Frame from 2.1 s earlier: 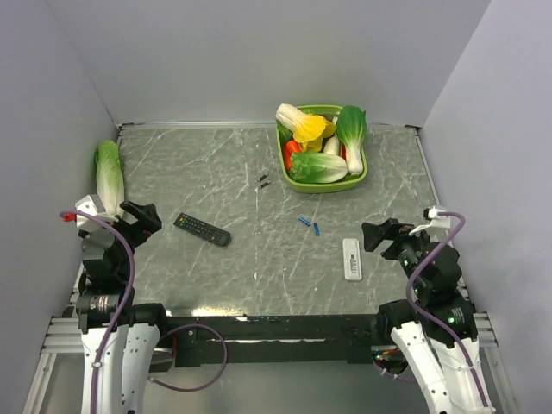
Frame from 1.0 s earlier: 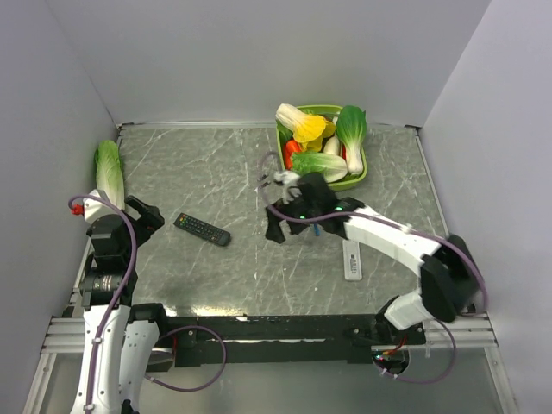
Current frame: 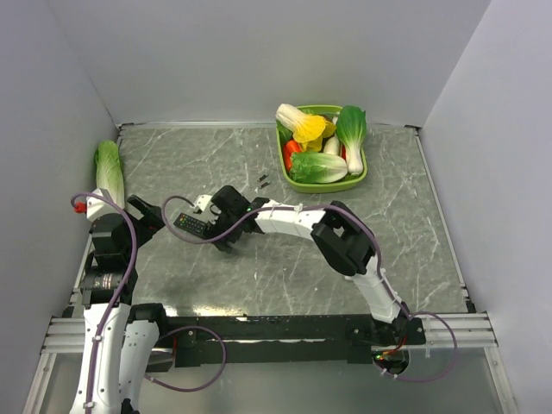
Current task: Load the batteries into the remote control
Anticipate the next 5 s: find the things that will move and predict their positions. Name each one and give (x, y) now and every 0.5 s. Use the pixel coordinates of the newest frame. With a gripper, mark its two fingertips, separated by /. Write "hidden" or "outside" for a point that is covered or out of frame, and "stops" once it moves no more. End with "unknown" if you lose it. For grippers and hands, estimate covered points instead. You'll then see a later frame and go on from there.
black remote control: (203, 229) (209, 234) (230, 219) (231, 220) (229, 224) (229, 223) (228, 223) (226, 222) (221, 222) (221, 226) (225, 222)
robot's left gripper: (133, 227)/(158, 208) (137, 225)/(162, 208) (162, 210)/(185, 205) (192, 210)/(202, 211) (218, 214)/(224, 214) (219, 222)/(225, 214) (228, 219)/(233, 212) (224, 218)/(227, 212) (215, 222)/(222, 215) stops
robot's right gripper: (220, 249)/(229, 228) (226, 250)/(233, 238) (244, 247)/(252, 239) (250, 246)/(250, 244) (246, 247)/(246, 250) (246, 246)/(246, 249) (246, 246)/(246, 249) (247, 248)/(247, 248) (244, 240)/(259, 222) (232, 254)/(245, 234) (233, 248)/(237, 242)

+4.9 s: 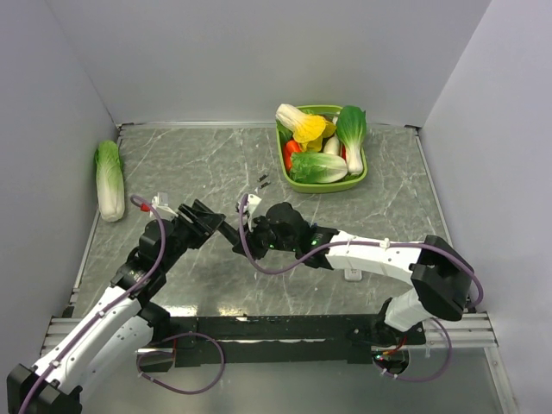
black remote control: (221, 225) (239, 211) (238, 214) (234, 219) (231, 220) (226, 222) (220, 225) (220, 237) (226, 248) stops
black battery cover: (238, 241) (255, 229) (257, 234) (254, 237) (251, 238) (246, 240) (239, 241) (233, 254) (234, 262) stops
robot's left gripper: (215, 223)/(222, 215) (205, 216)/(220, 211) (225, 210)/(234, 222) (232, 206)/(236, 220) (234, 208)/(235, 216) (234, 212)/(235, 215) (220, 213)/(223, 214) (219, 228)/(222, 228) (226, 238)/(230, 238) (223, 238)/(227, 238) (221, 239)/(226, 238)
robot's right gripper: (233, 248)/(237, 242) (249, 241)/(253, 235) (255, 247)/(255, 241) (253, 250)/(251, 245) (250, 251)/(248, 246) (246, 252)/(245, 248) (248, 239)/(263, 229) (237, 238)/(259, 234) (233, 243)/(251, 240) (235, 251)/(249, 249) (233, 253)/(245, 251)

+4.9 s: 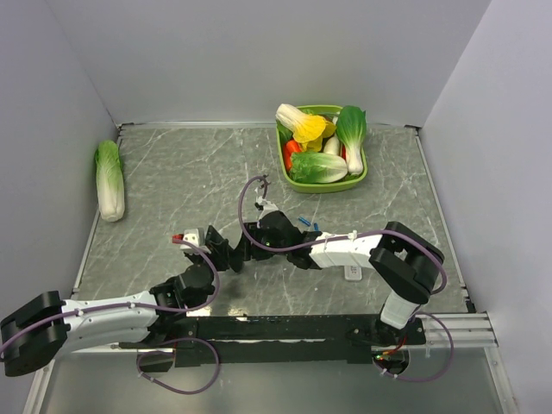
black remote control: (224, 249) (223, 249) (220, 250) (218, 250) (217, 251) (224, 246) (237, 237) (244, 236) stops
black battery cover: (234, 263) (233, 262) (232, 262) (231, 261) (232, 262) (238, 260) (247, 256) (252, 258) stops
robot's left gripper: (222, 239)/(226, 238) (220, 239)/(224, 238) (216, 240)/(220, 239) (213, 241)/(217, 239) (212, 242)/(215, 241) (215, 240)/(219, 239) (235, 219)/(238, 219) (248, 227)/(251, 227) stops
robot's right gripper: (233, 253)/(246, 251) (231, 253)/(243, 252) (230, 252)/(239, 252) (229, 252)/(231, 251) (232, 252)/(232, 252) (256, 263)/(266, 255) (262, 275)/(264, 246) (260, 281)/(257, 250) (256, 277)/(252, 247) stops

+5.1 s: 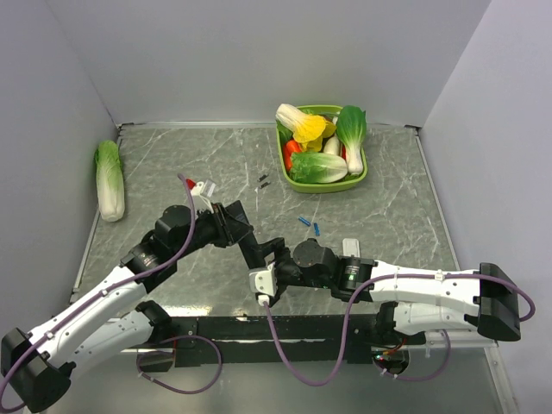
black battery cover: (254, 260) (250, 259) (245, 257) (247, 252) (247, 252) (247, 253) (247, 253) (248, 254) (247, 254) (247, 254) (242, 254)
robot's left gripper: (248, 226)/(251, 226) (247, 227)/(250, 227) (240, 231)/(243, 231) (239, 215)/(242, 215) (238, 220)/(241, 220) (240, 222)/(243, 222) (241, 223)/(244, 223) (242, 224)/(245, 224) (242, 225)/(245, 225) (241, 224)/(244, 224) (239, 229)/(242, 228)
robot's right gripper: (255, 277)/(252, 248) (254, 278)/(250, 248) (247, 269)/(244, 257) (255, 279)/(251, 264) (255, 274)/(252, 242) (254, 275)/(249, 243) (252, 274)/(247, 242) (251, 273)/(247, 242) (250, 271)/(246, 243) (250, 271)/(246, 246) (248, 273)/(243, 250)

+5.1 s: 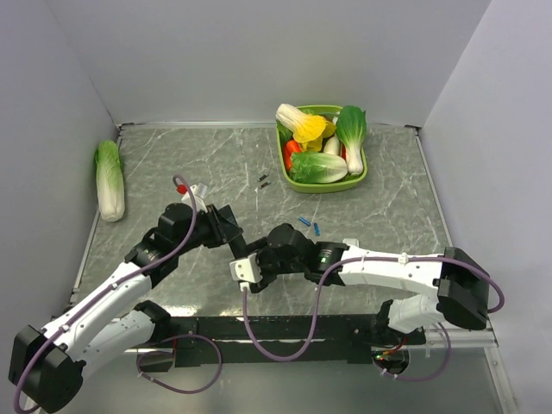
black remote control: (234, 235) (232, 236) (234, 234) (235, 232) (236, 232) (234, 233) (231, 234) (228, 236) (226, 239) (224, 238) (222, 229)
robot's left gripper: (238, 229)/(241, 229) (235, 232)/(238, 231) (237, 225)/(240, 225) (238, 226)/(241, 225) (239, 225)/(242, 225) (241, 227)/(244, 227) (239, 227)/(242, 227) (234, 234)/(237, 234) (232, 239)/(236, 239) (225, 238)/(228, 238) (223, 219)/(227, 218)
robot's right gripper: (248, 273)/(242, 252) (246, 273)/(241, 256) (251, 275)/(246, 253) (250, 275)/(244, 247) (249, 273)/(244, 245) (250, 276)/(243, 248) (247, 275)/(241, 249) (242, 274)/(236, 257) (239, 271)/(237, 263) (241, 270)/(240, 268) (255, 281)/(254, 279)

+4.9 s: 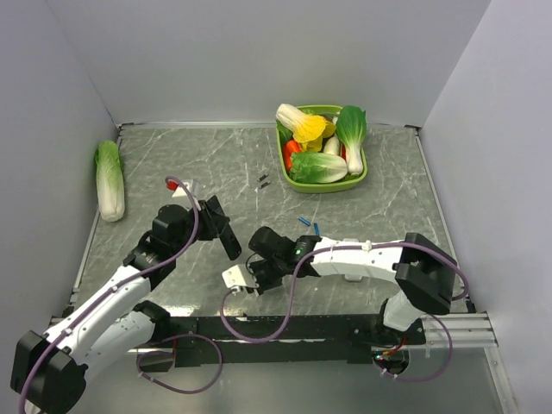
black remote control: (223, 228) (216, 233) (216, 245) (224, 250) (227, 253) (228, 255) (229, 253) (231, 247) (232, 240) (230, 237) (229, 235)
blue battery: (316, 229) hidden hidden (316, 229) (316, 229) (316, 229) (319, 232) hidden (265, 235) (251, 245) (248, 246)
robot's left gripper: (223, 218)/(227, 218) (214, 223)/(218, 222) (214, 234)/(217, 233) (224, 241)/(226, 241) (229, 243)/(232, 244) (231, 245)/(233, 246) (232, 243)/(234, 243) (233, 235)/(235, 236) (232, 228)/(233, 228) (230, 224)/(230, 224) (229, 223)/(230, 223)
robot's right gripper: (255, 287)/(254, 285) (261, 268)/(266, 243) (286, 234)/(306, 221) (311, 223)/(324, 222) (312, 225)/(319, 224) (315, 228)/(320, 228) (319, 231)/(319, 231) (289, 221)/(289, 221) (264, 236)/(264, 236) (250, 249)/(250, 249) (246, 247)/(246, 247)

